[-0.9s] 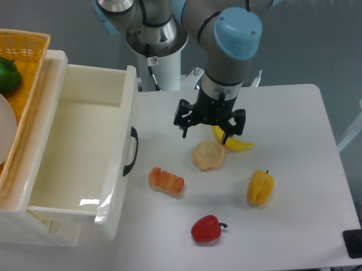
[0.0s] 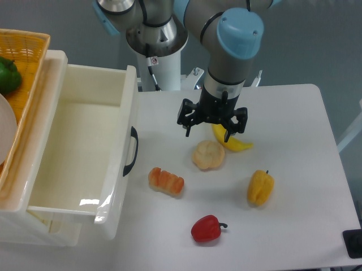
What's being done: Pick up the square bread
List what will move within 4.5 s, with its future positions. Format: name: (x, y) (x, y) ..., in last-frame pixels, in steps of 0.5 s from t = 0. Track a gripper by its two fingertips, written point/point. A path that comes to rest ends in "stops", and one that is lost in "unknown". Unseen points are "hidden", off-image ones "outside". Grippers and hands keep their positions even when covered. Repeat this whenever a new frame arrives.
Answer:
orange-brown ridged bread: (166, 182) (166, 182) (166, 182) (166, 182) (166, 182) (166, 182) (167, 181) (168, 181) (173, 180) (180, 174)
gripper: (223, 139)/(188, 134) (216, 143)/(183, 144) (202, 156)/(171, 161) (198, 160)/(171, 171) (189, 166)/(164, 180) (186, 176)/(161, 189) (184, 176)/(161, 189) (175, 184)/(175, 184) (175, 183)/(175, 183) (183, 172)/(183, 172)

